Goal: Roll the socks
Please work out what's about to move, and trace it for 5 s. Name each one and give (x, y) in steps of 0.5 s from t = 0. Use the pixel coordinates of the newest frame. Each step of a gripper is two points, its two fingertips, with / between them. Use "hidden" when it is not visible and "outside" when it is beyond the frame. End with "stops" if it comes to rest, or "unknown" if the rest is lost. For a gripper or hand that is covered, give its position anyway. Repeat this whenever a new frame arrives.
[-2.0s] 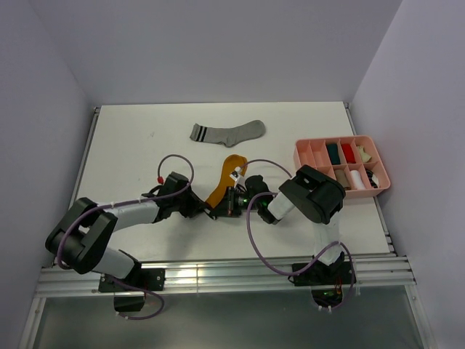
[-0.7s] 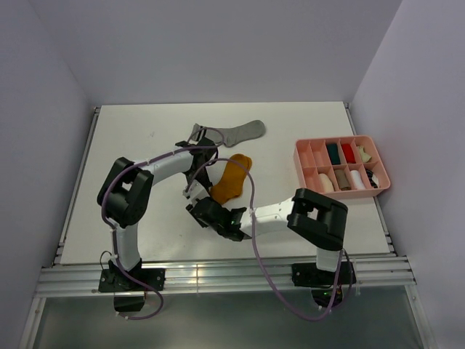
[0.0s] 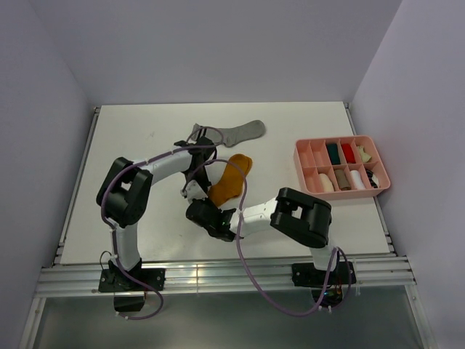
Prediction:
mustard yellow sock: (228, 181) (230, 182) (227, 182) (227, 183) (228, 184) (229, 182) (229, 182) (230, 182) (230, 185) (229, 188) (230, 190)
robot's left gripper: (202, 198)/(202, 198) (184, 189)/(199, 178) (184, 208)/(195, 196) (198, 214)/(207, 205) (207, 206)/(208, 205) (205, 196)/(205, 196) (205, 196)/(205, 196) (205, 197)/(205, 197) (201, 199)/(201, 199) (192, 196)/(199, 192) (191, 205)/(201, 197)
robot's right gripper: (204, 205)/(204, 205) (206, 208)/(206, 208) (211, 210)/(211, 210) (211, 211)/(211, 211) (212, 210)/(212, 210) (216, 204)/(221, 203) (201, 208)/(210, 201) (203, 206)/(208, 201) (207, 206)/(207, 206) (212, 211)/(212, 211) (218, 216)/(218, 216)

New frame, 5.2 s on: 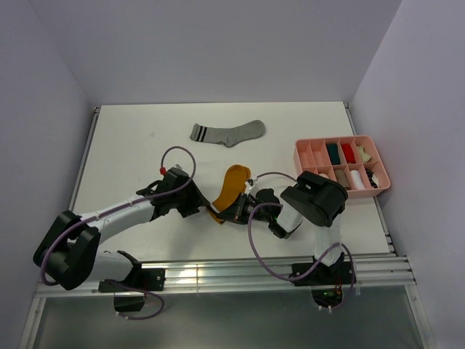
mustard yellow sock: (231, 191) (232, 191) (233, 190) (234, 189) (234, 189) (229, 188) (222, 192) stops
robot's left gripper: (199, 209)/(208, 203) (209, 209)/(216, 205) (215, 204)/(215, 204) (213, 197)/(213, 197) (211, 196)/(211, 196) (203, 196)/(203, 196) (187, 200)/(201, 192) (187, 211)/(199, 202) (199, 214)/(207, 207) (206, 208)/(206, 208) (204, 201)/(204, 201)
robot's right gripper: (218, 216)/(218, 216) (218, 216)/(218, 216) (217, 211)/(221, 212) (208, 204)/(217, 200) (207, 207)/(216, 202) (209, 206)/(209, 206) (209, 212)/(209, 212) (212, 216)/(212, 216) (212, 217)/(212, 217) (212, 215)/(214, 215) (208, 206)/(217, 202)

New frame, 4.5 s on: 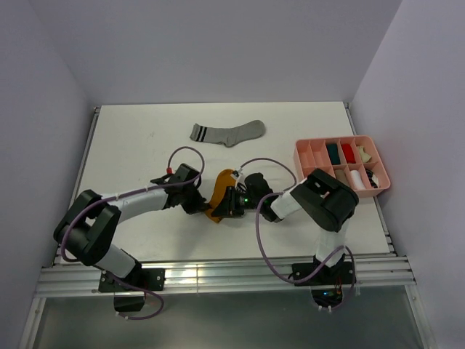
robot's left gripper: (206, 208)/(206, 208) (204, 201)/(204, 201) (203, 200)/(203, 200) (200, 199)/(204, 198) (179, 175)/(193, 167) (187, 210)/(199, 201) (194, 214)/(202, 208) (201, 206)/(202, 205) (203, 191)/(203, 191) stops
robot's right gripper: (212, 214)/(215, 214) (207, 206)/(216, 202) (200, 214)/(209, 207) (207, 208)/(207, 208) (203, 211)/(203, 211) (207, 215)/(207, 215) (207, 217)/(207, 217) (208, 212)/(211, 213) (198, 208)/(207, 201) (200, 206)/(208, 197) (199, 209)/(206, 200)

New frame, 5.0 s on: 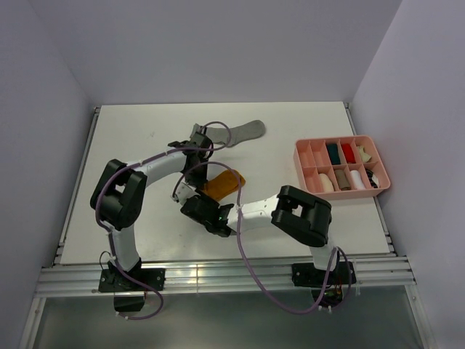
mustard yellow sock: (220, 188) (220, 187) (215, 190) (208, 195) (208, 196) (207, 196) (207, 195) (209, 190) (209, 191) (203, 197) (202, 197)
robot's left gripper: (201, 188)/(202, 188) (200, 187)/(201, 187) (179, 176)/(195, 173) (182, 194)/(194, 187) (190, 195)/(199, 189) (194, 196)/(194, 195) (192, 196)/(193, 196) (192, 196)/(193, 196) (189, 195)/(193, 193) (193, 189)/(197, 188) (200, 184)/(202, 184)
robot's right gripper: (199, 209)/(206, 200) (203, 203)/(203, 203) (205, 206)/(205, 206) (204, 211)/(204, 211) (204, 213)/(204, 213) (205, 211)/(205, 211) (202, 199)/(210, 194) (196, 214)/(203, 205) (198, 209)/(200, 206) stops

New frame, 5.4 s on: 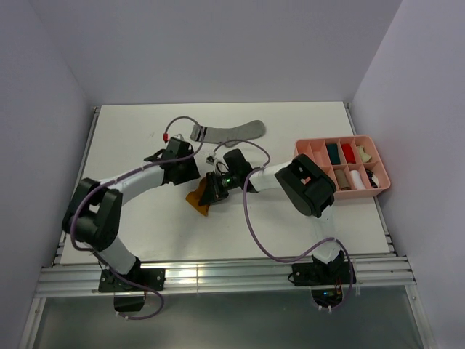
mustard yellow sock: (202, 196) (203, 195) (204, 195) (206, 195) (206, 193) (207, 191) (211, 189) (211, 189) (211, 189) (208, 191) (205, 193)
robot's left gripper: (187, 179)/(198, 175) (174, 201)/(185, 192) (184, 207)/(192, 198) (191, 199)/(195, 194) (196, 192)/(198, 190) (193, 189)/(195, 188) (193, 190)/(195, 189) (193, 190)/(196, 189) (193, 189)/(197, 188) (187, 191)/(200, 184) (182, 194)/(194, 183)
robot's right gripper: (200, 204)/(201, 204) (201, 203)/(202, 204) (201, 203)/(202, 204) (201, 202)/(202, 203) (207, 196)/(212, 197) (203, 199)/(215, 191) (193, 209)/(205, 197) (192, 206)/(203, 195) (200, 199)/(200, 199) (204, 201)/(205, 200) (205, 204)/(206, 204)

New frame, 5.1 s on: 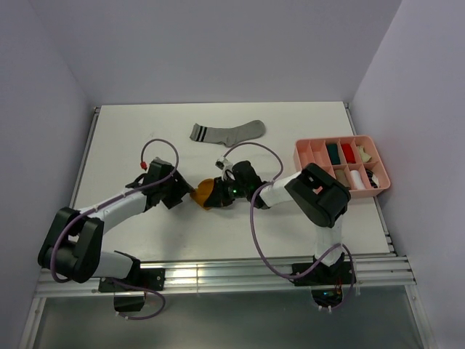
robot's left gripper: (182, 199)/(193, 189) (185, 201)/(195, 190) (187, 204)/(196, 194) (193, 196)/(195, 193) (198, 189)/(201, 187) stops
robot's right gripper: (205, 205)/(206, 204) (204, 205)/(205, 205) (203, 204)/(204, 205) (203, 204)/(204, 205) (209, 197)/(216, 196) (200, 198)/(211, 190) (200, 204)/(211, 196) (199, 202)/(210, 194) (198, 198)/(209, 191) (198, 197)/(209, 191) (201, 200)/(212, 194)

